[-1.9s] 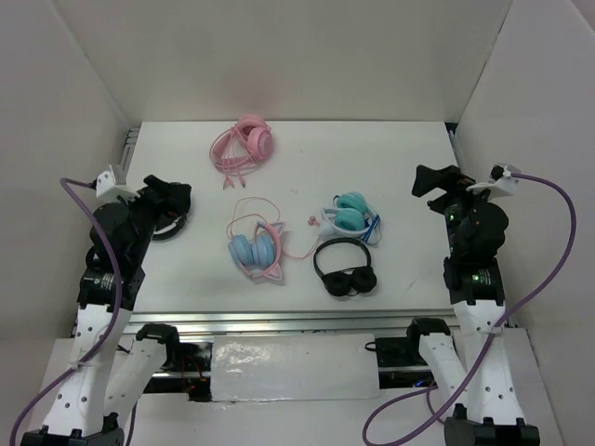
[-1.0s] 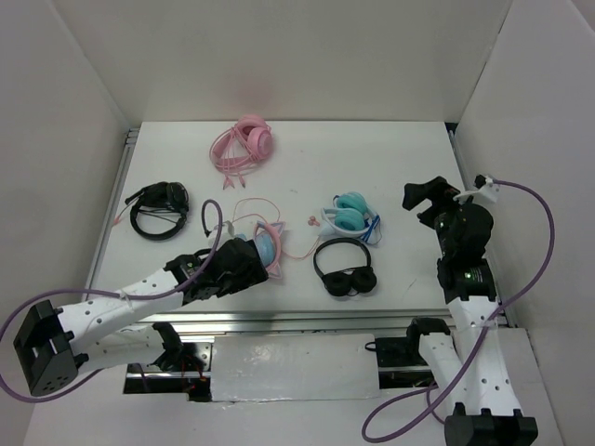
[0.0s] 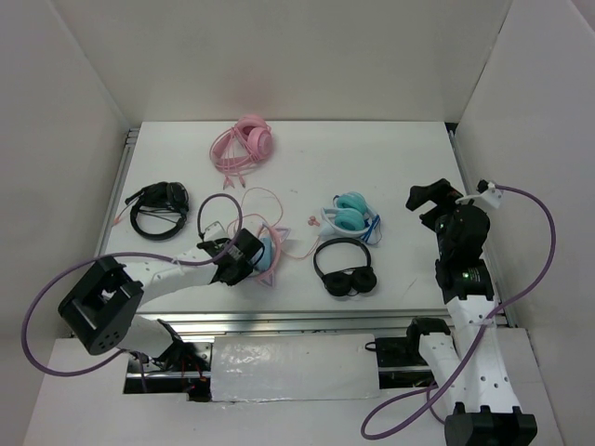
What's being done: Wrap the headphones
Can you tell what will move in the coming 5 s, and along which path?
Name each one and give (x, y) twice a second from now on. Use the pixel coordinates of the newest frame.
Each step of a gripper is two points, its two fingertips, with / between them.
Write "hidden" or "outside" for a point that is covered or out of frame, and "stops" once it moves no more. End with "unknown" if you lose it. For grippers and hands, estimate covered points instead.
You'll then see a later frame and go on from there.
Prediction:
pink and blue cat-ear headphones: (258, 252) (267, 227) (263, 128) (269, 95) (262, 86) (246, 95) (255, 137) (268, 150) (287, 196) (298, 217) (303, 260)
robot's left gripper: (237, 275)/(244, 271) (240, 241)/(244, 239) (225, 129)/(230, 128) (230, 81)/(236, 82) (239, 89)/(244, 91) (196, 80)/(201, 80) (221, 143)/(225, 142) (230, 152)/(235, 152) (258, 198)/(263, 199) (270, 202)/(274, 204) (283, 232)/(285, 236)
robot's right gripper: (415, 187)/(439, 205) (404, 189)/(430, 201) (344, 213)/(368, 202) (288, 198)/(310, 186) (260, 197)/(277, 188) (297, 217)/(297, 217) (323, 207)/(323, 207) (323, 208)/(323, 208) (316, 209)/(316, 209) (327, 211)/(327, 211) (351, 183)/(351, 183)

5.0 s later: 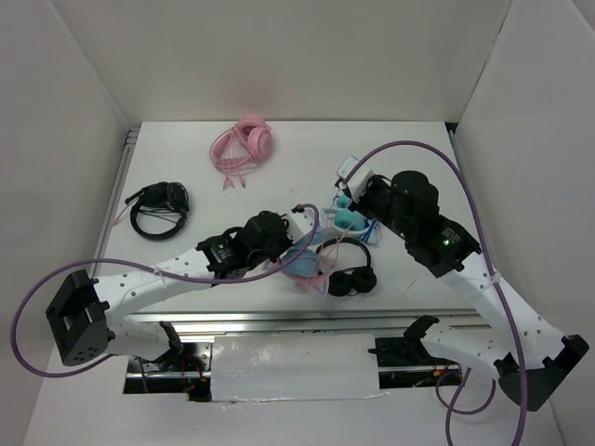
pink and blue cat-ear headphones: (303, 260) (307, 267) (309, 266) (284, 248) (288, 228) (283, 231) (290, 242) (299, 256) (280, 232) (258, 168) (260, 179)
robot's left gripper: (283, 232)/(285, 236) (285, 248)/(287, 252) (286, 248)/(289, 252) (260, 230)/(263, 234) (256, 210)/(261, 214) (244, 214)/(248, 216) (245, 216)/(249, 218) (275, 244)/(278, 248) (253, 231)/(257, 235) (230, 163)/(235, 163) (220, 184)/(225, 184)
robot's right gripper: (351, 183)/(351, 183) (369, 131)/(369, 131) (352, 113)/(352, 113) (336, 139)/(336, 139) (313, 155)/(313, 155) (331, 110)/(331, 110) (342, 104)/(342, 104) (320, 81)/(320, 81) (314, 148)/(314, 148) (307, 222)/(307, 222) (320, 212)/(320, 212)

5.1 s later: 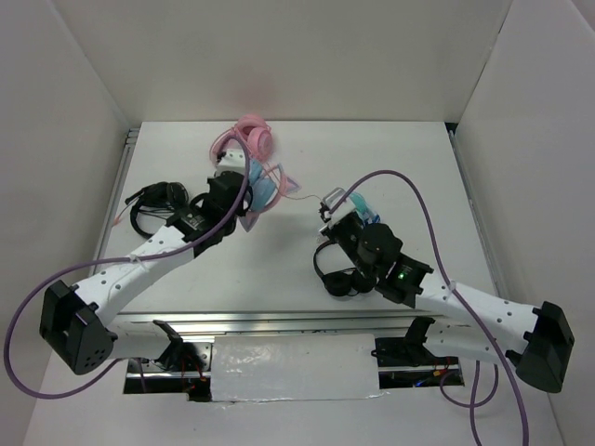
pink and blue cat-ear headphones: (262, 189) (293, 239) (299, 253) (300, 242) (296, 196) (264, 148) (248, 155) (282, 214) (311, 265) (304, 258) (299, 237)
robot's left gripper: (229, 195)/(233, 195) (267, 234)/(270, 237) (279, 245)/(282, 249) (270, 231)/(274, 234) (272, 173)/(276, 177) (234, 144)/(240, 146) (214, 164)/(219, 164) (252, 215)/(256, 217) (289, 254)/(292, 258) (279, 244)/(282, 248) (269, 224)/(273, 227)
robot's right gripper: (322, 201)/(322, 201) (315, 178)/(315, 178) (289, 198)/(289, 198) (295, 201)/(296, 198) (273, 212)/(277, 205) (285, 235)/(285, 235) (320, 241)/(320, 241) (331, 194)/(331, 194) (311, 195)/(311, 195) (318, 200)/(318, 200) (307, 220)/(309, 217)

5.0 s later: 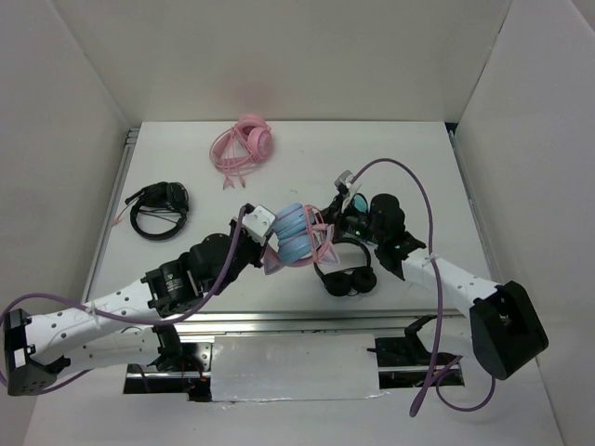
pink and blue cat-ear headphones: (299, 237) (302, 221) (299, 217) (299, 247) (287, 250) (269, 226) (260, 209) (256, 204) (250, 202) stops
robot's left gripper: (269, 226)/(274, 229) (269, 211)/(273, 213) (262, 206)/(267, 209) (266, 240)/(270, 242) (252, 244)/(256, 246) (236, 228)/(240, 229) (228, 213)/(232, 213) (226, 206)/(232, 207) (212, 212)/(237, 215) (201, 194)/(234, 193) (174, 226)/(205, 213)
robot's right gripper: (307, 218)/(309, 217) (310, 234)/(321, 218) (336, 240)/(359, 226) (355, 236)/(381, 231) (351, 239)/(377, 235) (345, 235)/(372, 231) (342, 234)/(369, 229) (344, 229)/(372, 224) (349, 230)/(376, 225) (359, 220)/(388, 221) (385, 219)/(410, 232)

